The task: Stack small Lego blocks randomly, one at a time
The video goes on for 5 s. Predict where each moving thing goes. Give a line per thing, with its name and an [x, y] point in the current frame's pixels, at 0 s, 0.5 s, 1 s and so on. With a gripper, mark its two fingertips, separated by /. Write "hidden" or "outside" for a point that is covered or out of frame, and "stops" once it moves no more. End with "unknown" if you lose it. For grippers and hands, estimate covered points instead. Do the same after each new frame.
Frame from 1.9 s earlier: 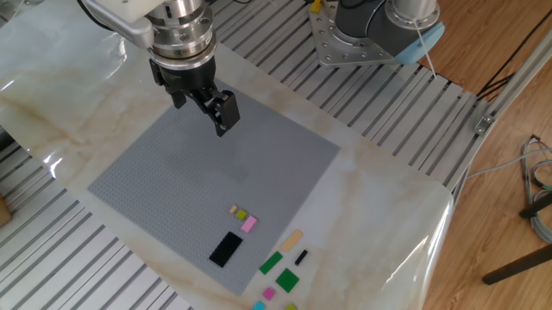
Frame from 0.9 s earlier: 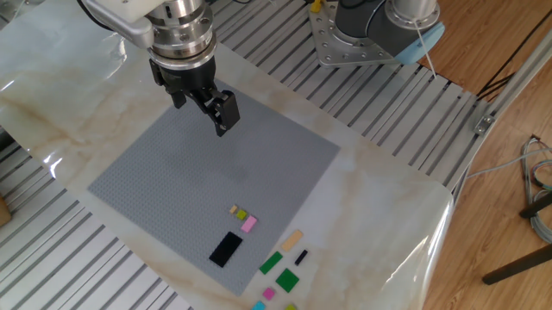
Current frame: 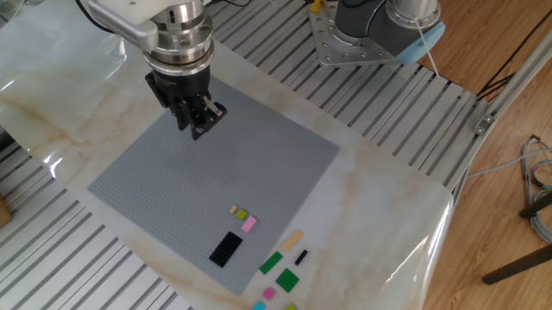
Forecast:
gripper: [192, 130]/[191, 129] [189, 133]/[189, 133] [195, 136]/[188, 131] [204, 140]/[187, 130] [202, 138]/[186, 130] [203, 140]/[188, 132] [209, 142]/[194, 135] [218, 145]/[202, 138] [237, 162]/[223, 153] [253, 166]/[237, 157] [269, 189]/[253, 179]

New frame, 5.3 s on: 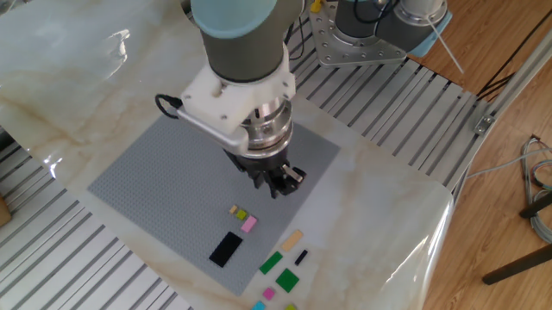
gripper: [277, 192]/[260, 182] [279, 205]/[263, 195] [280, 207]/[263, 198] [280, 208]/[263, 198] [279, 208]/[263, 198] [288, 219]/[274, 210] [296, 223]/[282, 214] [300, 234]/[286, 224] [300, 238]/[286, 227] [302, 248]/[288, 238] [304, 246]/[290, 236]

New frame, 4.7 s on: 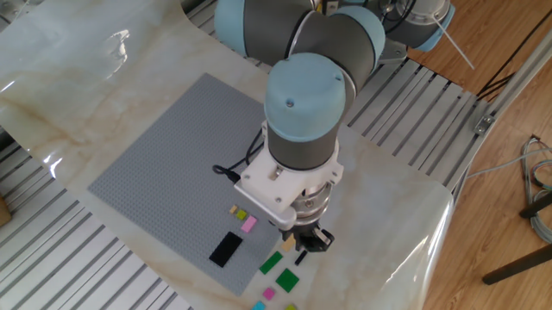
gripper: [302, 247]/[288, 236] [305, 248]/[292, 238] [306, 257]/[293, 247] [307, 261]/[294, 251] [305, 262]/[293, 252] [307, 262]/[295, 252] [307, 263]/[296, 253] [309, 263]/[298, 254] [308, 264]/[298, 255] [301, 258]/[300, 258] [300, 253]/[300, 253]

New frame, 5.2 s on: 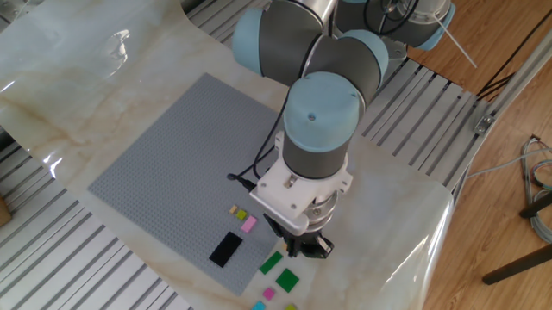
thin black Lego brick: [295, 250] [287, 239] [271, 221] [258, 211] [247, 207] [232, 203] [228, 203] [223, 203] stops
gripper: [296, 251]/[296, 251] [289, 243]/[289, 242] [272, 224]/[272, 224] [259, 214]/[258, 213] [247, 206]/[246, 206] [233, 205]/[233, 204] [224, 205]/[223, 204] stops

